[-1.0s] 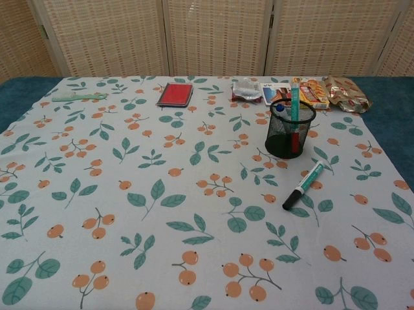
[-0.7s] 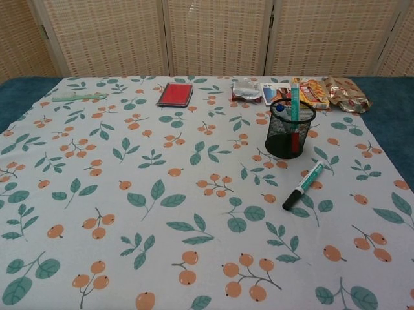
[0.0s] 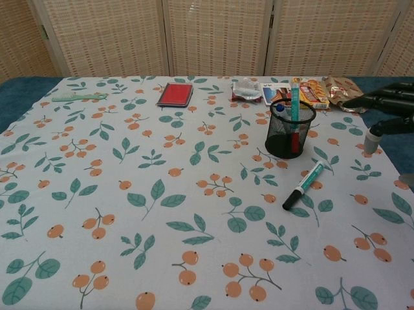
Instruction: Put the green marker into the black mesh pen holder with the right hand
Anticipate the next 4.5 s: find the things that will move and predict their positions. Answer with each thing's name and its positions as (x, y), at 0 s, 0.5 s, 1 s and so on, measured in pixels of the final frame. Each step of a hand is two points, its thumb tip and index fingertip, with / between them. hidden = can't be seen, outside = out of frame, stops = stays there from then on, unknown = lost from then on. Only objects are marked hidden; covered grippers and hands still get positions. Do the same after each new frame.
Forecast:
green marker with black cap: (303, 185) (303, 185) (303, 185) (303, 185) (303, 183) (298, 154) (295, 67) (301, 57) (314, 80) (300, 118)
right robot hand: (400, 178)/(368, 152) (336, 194)/(313, 175) (305, 197)/(287, 183) (302, 197)/(286, 186) (302, 193)/(289, 185) (294, 166)/(289, 151) (291, 63)/(298, 32) (299, 48)/(312, 34) (314, 69)/(325, 57) (308, 83)/(313, 42)

